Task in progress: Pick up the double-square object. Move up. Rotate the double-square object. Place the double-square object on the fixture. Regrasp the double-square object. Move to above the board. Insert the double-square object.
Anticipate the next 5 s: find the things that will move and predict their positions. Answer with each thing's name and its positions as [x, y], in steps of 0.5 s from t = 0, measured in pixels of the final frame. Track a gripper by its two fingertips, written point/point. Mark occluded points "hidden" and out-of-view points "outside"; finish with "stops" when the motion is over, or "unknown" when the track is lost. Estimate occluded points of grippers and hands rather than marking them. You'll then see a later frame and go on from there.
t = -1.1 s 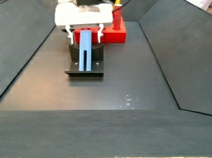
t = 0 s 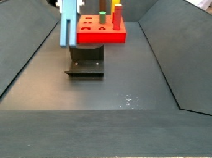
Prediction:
blue two-pronged double-square peg: [69, 21] hidden hidden hidden hidden hidden hidden hidden hidden hidden [92, 5]
gripper: [65, 15]/[78, 15] outside outside outside outside outside outside outside outside outside outside

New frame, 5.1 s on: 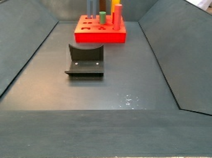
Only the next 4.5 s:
blue two-pronged double-square peg: [92, 5] [91, 5] [89, 7] [87, 7] [86, 5] [85, 3] [86, 3] [88, 6] [89, 10] [89, 13]
gripper: outside outside outside outside outside outside outside outside [84, 0]/[92, 1] [84, 7]/[92, 7]

